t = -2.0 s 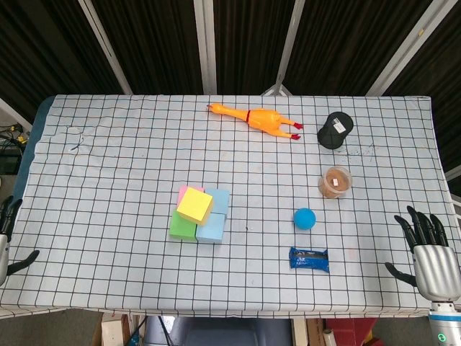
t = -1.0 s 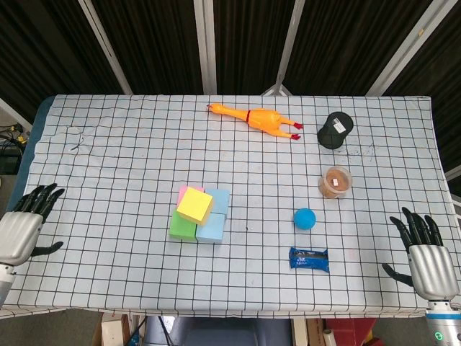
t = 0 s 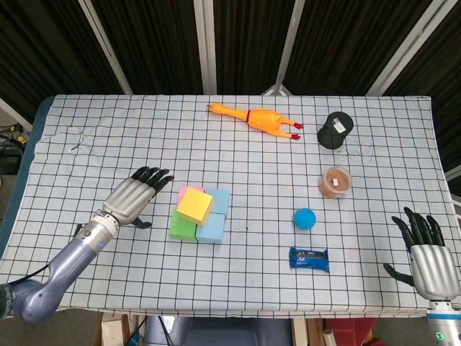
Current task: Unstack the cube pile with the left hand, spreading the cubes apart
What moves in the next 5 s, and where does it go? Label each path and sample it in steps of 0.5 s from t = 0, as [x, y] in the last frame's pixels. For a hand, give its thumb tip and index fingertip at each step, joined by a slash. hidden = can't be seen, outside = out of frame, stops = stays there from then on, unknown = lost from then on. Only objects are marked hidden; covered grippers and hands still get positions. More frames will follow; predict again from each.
yellow cube: [195, 207] [195, 207] [189, 206] [161, 193] [128, 178] [135, 168] [142, 169] stops
left robot hand: [150, 224]/[173, 177] [181, 227]/[205, 181] [189, 223]/[208, 186] [163, 209]/[178, 173] [130, 192]/[144, 157] [137, 179]/[151, 141] [146, 184]/[161, 141] [138, 213]/[158, 168] [115, 251]/[138, 207] [133, 252]/[157, 210] [153, 249]/[177, 208]
right robot hand: [384, 265]/[393, 217] [387, 265]/[396, 217] [390, 265]/[400, 216] [389, 265]/[399, 217] [388, 265]/[398, 217] [389, 265]/[398, 217] [388, 265]/[398, 218] [388, 266]/[397, 219] [389, 267]/[398, 220] [390, 266]/[401, 218] [393, 266]/[403, 218]

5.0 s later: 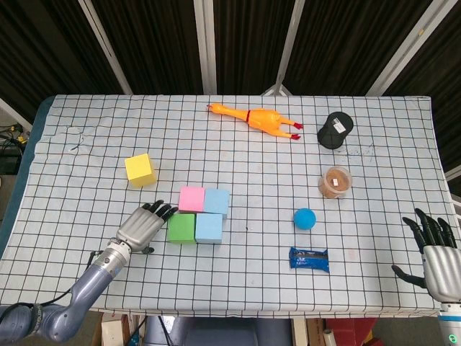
green cube: [181, 228] [181, 228] [182, 229] [182, 229] [182, 229] [182, 229] [182, 228] [175, 219] [152, 210] [116, 223] [109, 233]
pink cube: [192, 200] [198, 200] [200, 200] [200, 200] [200, 200] [201, 200] [206, 200] stops
light blue cube: [216, 203] [222, 203] [225, 203] [225, 203] [225, 203] [226, 202] [231, 201] stops
left robot hand: [153, 249]/[177, 208] [161, 247]/[183, 207] [160, 242]/[183, 203] [155, 249]/[177, 207] [156, 251]/[177, 209] [164, 248]/[185, 207] [172, 244]/[192, 206] [166, 235]/[184, 202] [142, 227]/[159, 190] [108, 241]/[123, 198] [105, 252]/[123, 205]
right robot hand: [393, 266]/[403, 218] [394, 267]/[405, 218] [393, 268]/[403, 220] [392, 269]/[401, 221] [391, 270]/[399, 221] [390, 270]/[398, 221] [388, 270]/[395, 222] [386, 271]/[392, 223] [384, 272]/[390, 224] stops

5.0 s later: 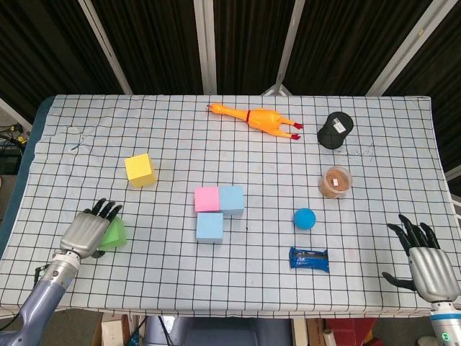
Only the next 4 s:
pink cube: [207, 200] [207, 200] [207, 200] [207, 200] [208, 199] [196, 191] [177, 175] [189, 169] [187, 167]
left robot hand: [103, 253]/[121, 206] [131, 233]/[147, 185] [168, 224]/[184, 180] [192, 222]/[210, 180] [196, 219]/[218, 180] [185, 211]/[205, 171] [165, 194]/[183, 153] [173, 187]/[190, 144] [165, 201]/[181, 156]

